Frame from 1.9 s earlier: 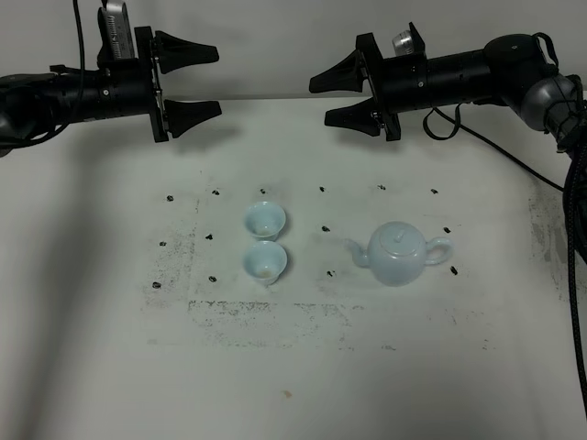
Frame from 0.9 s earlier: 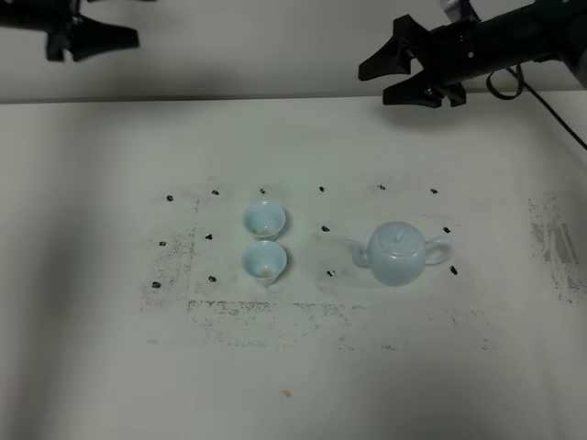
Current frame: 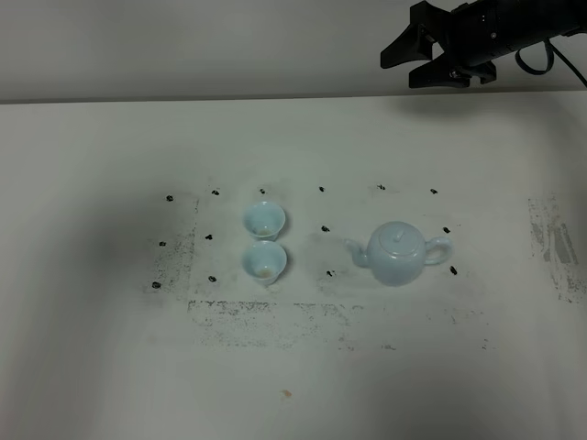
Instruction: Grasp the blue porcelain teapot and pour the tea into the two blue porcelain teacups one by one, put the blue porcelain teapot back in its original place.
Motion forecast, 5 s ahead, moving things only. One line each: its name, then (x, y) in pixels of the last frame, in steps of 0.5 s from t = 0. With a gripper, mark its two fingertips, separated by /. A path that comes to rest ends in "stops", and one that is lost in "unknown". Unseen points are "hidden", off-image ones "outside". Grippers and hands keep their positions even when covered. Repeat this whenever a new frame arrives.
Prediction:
right black gripper: (382, 60)/(409, 81) (382, 60)/(410, 81) (382, 60)/(410, 81) (381, 60)/(409, 81) (413, 60)/(448, 68) (439, 56)/(480, 55) (436, 69)/(479, 67) (497, 118)/(546, 107) (520, 176)/(571, 164) (476, 213)/(526, 205) (456, 237)/(505, 231)

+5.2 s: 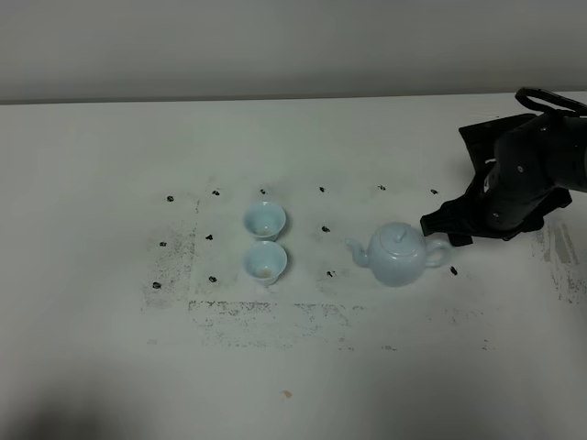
right black gripper: (456, 243)/(505, 237) (464, 258)/(515, 250) (472, 239)/(523, 233) (459, 245)/(511, 239) (455, 249)/(507, 242) (456, 244)/(508, 237) (448, 262)/(500, 253) (446, 286)/(496, 277) (436, 301)/(485, 291) (462, 308)/(515, 296) (447, 311)/(501, 299)

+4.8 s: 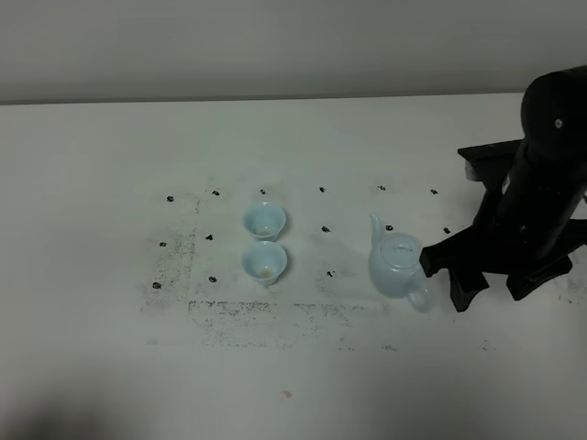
right black gripper: (460, 310)/(516, 299) (427, 312)/(479, 300) (409, 311)/(458, 298) (410, 309)/(458, 294) (407, 309)/(454, 294) (406, 311)/(453, 295) (407, 308)/(451, 293) (410, 306)/(447, 293) (413, 303)/(444, 293) (422, 302)/(436, 297) (423, 298)/(435, 293)

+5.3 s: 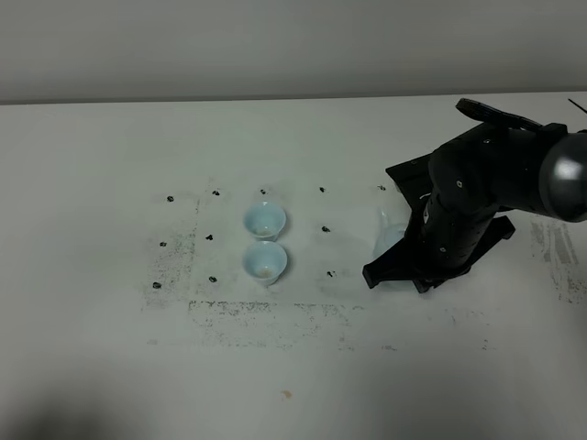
pale blue porcelain teapot: (403, 255) (402, 253) (401, 250) (396, 240) (395, 228) (376, 216) (356, 192) (341, 186) (334, 188) (323, 174) (313, 169)
right black gripper: (422, 292)/(434, 287) (421, 290)/(432, 285) (417, 286)/(429, 281) (412, 272)/(423, 268) (412, 260)/(422, 258) (404, 242)/(412, 235) (389, 210)/(393, 202) (377, 193)/(379, 184) (369, 188)/(369, 179) (359, 171)/(357, 162) (349, 159)/(345, 151)

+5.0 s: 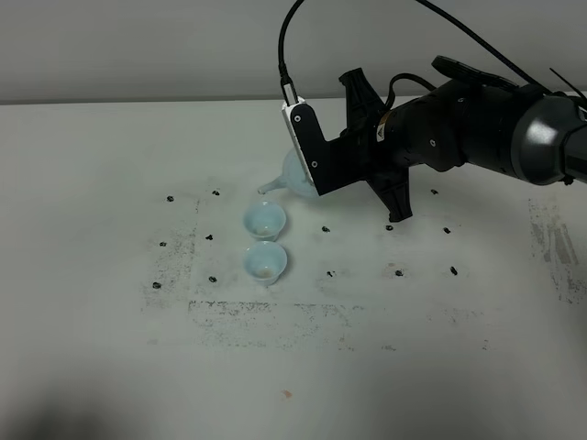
right black gripper: (349, 159)/(345, 151) (345, 161)/(341, 153) (343, 157)/(338, 149) (343, 154)/(338, 147) (340, 148)/(335, 140) stops

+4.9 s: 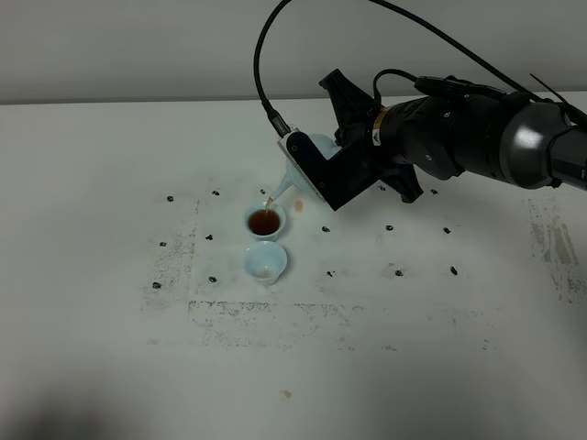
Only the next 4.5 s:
pale blue porcelain teapot: (313, 164) (313, 164) (317, 129) (324, 151) (325, 179) (325, 182) (338, 170) (354, 201) (341, 213) (334, 215)
right black gripper: (343, 146)/(337, 138) (347, 155)/(344, 146) (351, 144)/(355, 135) (354, 174)/(361, 167) (352, 202)/(359, 195) (352, 205)/(359, 199) (368, 194)/(375, 187) (387, 220)/(392, 211) (382, 218)/(382, 208) (372, 212)/(370, 203)

